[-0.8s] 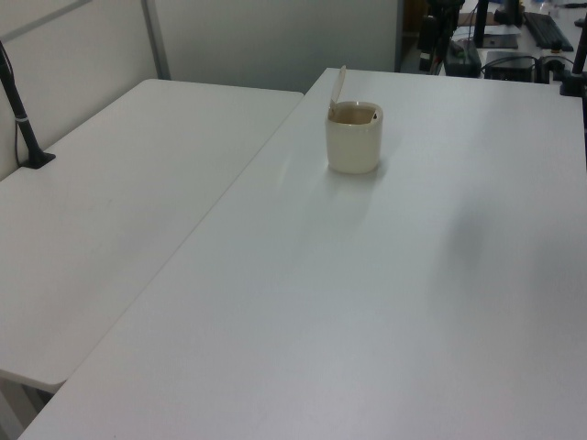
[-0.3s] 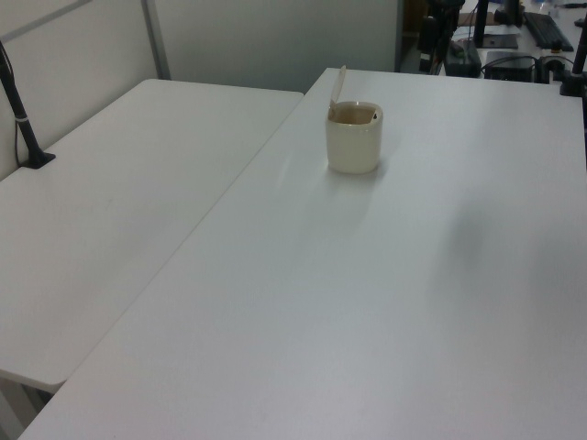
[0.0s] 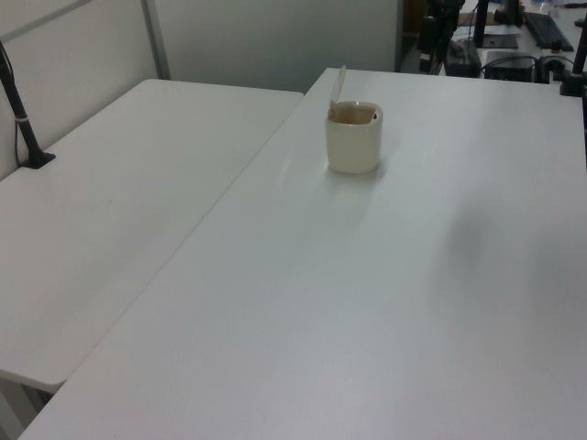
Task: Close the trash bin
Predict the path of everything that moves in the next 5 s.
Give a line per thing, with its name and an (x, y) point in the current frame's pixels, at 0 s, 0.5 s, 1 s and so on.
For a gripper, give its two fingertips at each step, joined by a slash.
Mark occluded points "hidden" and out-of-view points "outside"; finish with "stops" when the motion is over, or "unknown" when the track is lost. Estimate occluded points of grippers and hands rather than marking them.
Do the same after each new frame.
cream trash bin lid: (338, 89) (338, 89) (338, 89) (338, 89) (338, 89) (338, 89) (338, 89) (338, 89) (339, 89) (344, 94) (349, 100)
gripper: (440, 57)/(425, 71) (441, 57)/(424, 70) (436, 59)/(411, 70) (420, 64)/(383, 66) (378, 51)/(343, 42) (336, 43)/(324, 34) (325, 51)/(324, 51) (325, 60)/(325, 60) (330, 74)/(330, 73) (343, 79)/(342, 79) (354, 87)/(354, 87)

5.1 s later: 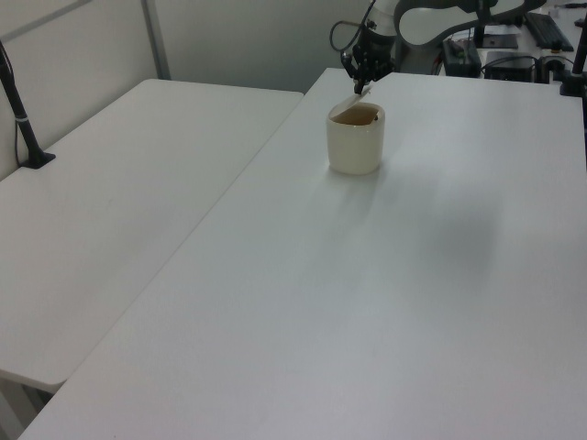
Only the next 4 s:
cream trash bin lid: (350, 102) (354, 110) stops
gripper: (357, 91)/(356, 91) (362, 103)/(362, 103) (365, 111)/(365, 111) (367, 114)/(367, 114) (367, 111)/(367, 111) (389, 76)/(388, 76) (439, 59)/(422, 65) (455, 52)/(440, 69) (442, 48)/(430, 64)

